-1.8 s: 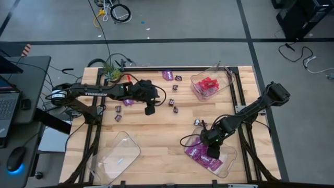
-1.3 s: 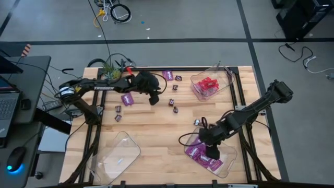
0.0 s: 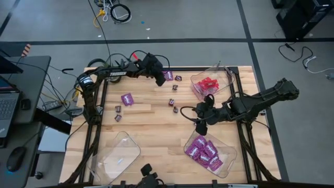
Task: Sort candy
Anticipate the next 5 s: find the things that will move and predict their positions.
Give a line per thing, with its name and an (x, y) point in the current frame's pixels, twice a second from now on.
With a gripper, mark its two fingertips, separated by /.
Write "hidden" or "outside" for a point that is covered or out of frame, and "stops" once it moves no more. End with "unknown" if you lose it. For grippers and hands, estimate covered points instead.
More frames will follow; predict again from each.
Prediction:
robot's right gripper: (190, 119)/(192, 111) (190, 117)/(192, 109) (184, 112)/(187, 104) (183, 109)/(185, 101) (183, 105)/(186, 97) stops

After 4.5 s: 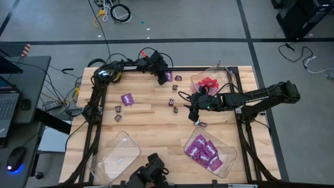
purple candy packet: (168, 76) (167, 73) (170, 74) (180, 86) (187, 94) (186, 99) (186, 104) (186, 105) (186, 105) hidden hidden
robot's left gripper: (164, 73)/(166, 77) (164, 74)/(164, 75) (168, 71)/(168, 71) (182, 86)/(182, 86) (186, 89)/(186, 89) (186, 90)/(186, 90) (178, 94)/(178, 94) (167, 98)/(167, 98) (163, 104)/(163, 104) stops
robot's right gripper: (184, 105)/(186, 99) (184, 105)/(187, 99) (187, 105)/(189, 99) (188, 97)/(193, 92) (190, 89)/(196, 85) (190, 90)/(190, 89) (191, 101)/(192, 98) (185, 111)/(187, 105) (186, 110)/(188, 106) (187, 109)/(187, 108) (185, 116)/(185, 115)

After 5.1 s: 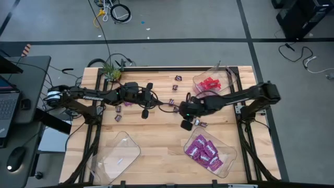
purple candy packet: hidden (186, 107) hidden hidden (193, 124) (194, 132) (195, 140) stops
robot's right gripper: (183, 116)/(184, 114) (182, 110)/(188, 104) (182, 110)/(185, 106) (183, 109)/(184, 108) (197, 138)/(197, 136) (200, 149)/(201, 145) (195, 139)/(198, 130) (198, 92)/(200, 89) (196, 89)/(198, 86) (193, 89)/(195, 87) (194, 95)/(195, 95)

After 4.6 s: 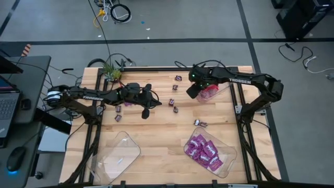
clear container with red candy: (214, 84) (210, 85) (220, 84) (219, 83) (218, 85) (219, 85) (220, 84) stops
robot's right gripper: (193, 90)/(196, 87) (196, 97)/(196, 97) (208, 103)/(208, 102) (214, 102)/(214, 102) (213, 100)/(214, 95) (204, 105)/(204, 104) (207, 98)/(207, 98) (212, 97)/(212, 97) (215, 97)/(215, 97) (221, 105)/(221, 105) (227, 101)/(227, 101)

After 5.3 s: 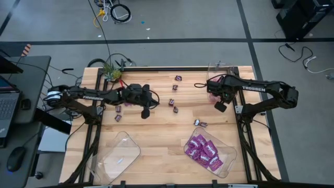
purple candy packet: (127, 99) (127, 99) (127, 99) hidden hidden hidden hidden hidden hidden (163, 110) (165, 110)
robot's left gripper: (159, 104)/(159, 104) (155, 104)/(155, 104) (139, 107)/(139, 107) (134, 103)/(134, 106) (131, 101)/(133, 105) (132, 100)/(133, 104) (136, 101)/(136, 101) (150, 104)/(150, 104) (159, 107)/(159, 107) (162, 109)/(162, 109) (163, 108)/(163, 108)
robot's right gripper: (227, 100)/(227, 100) (231, 101)/(231, 100) (230, 102)/(231, 102) (210, 104)/(211, 103) (204, 107)/(205, 106) (203, 107)/(204, 106) (202, 107)/(203, 105) (193, 109)/(194, 107) (169, 112)/(171, 106) (164, 114)/(165, 108) (165, 111)/(165, 111)

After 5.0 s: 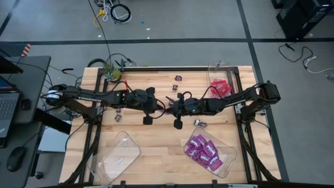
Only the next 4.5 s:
purple candy packet: (165, 110) (175, 108) (189, 127) (196, 144) (195, 151) (197, 154) (197, 154) (195, 152) stops
small brown wrapped candy: (203, 124) (203, 124) (203, 124) (203, 124) (203, 124) (203, 124) (202, 124) (197, 126) (195, 126) (195, 126)
robot's left gripper: (163, 108)/(163, 108) (165, 100)/(165, 104) (165, 105)/(165, 109) (165, 107)/(164, 110) (164, 104)/(164, 107) (162, 106)/(162, 106) (162, 106)/(162, 107) (162, 107)/(162, 107) (161, 108)/(161, 108) (163, 109)/(163, 109)
robot's right gripper: (165, 111)/(165, 111) (177, 108)/(177, 108) (193, 134)/(193, 134) (197, 147)/(197, 147) (200, 148)/(202, 144) (208, 120)/(208, 119) (208, 125)/(208, 125) (196, 122)/(196, 122) (205, 121)/(205, 121) (211, 129)/(211, 129)

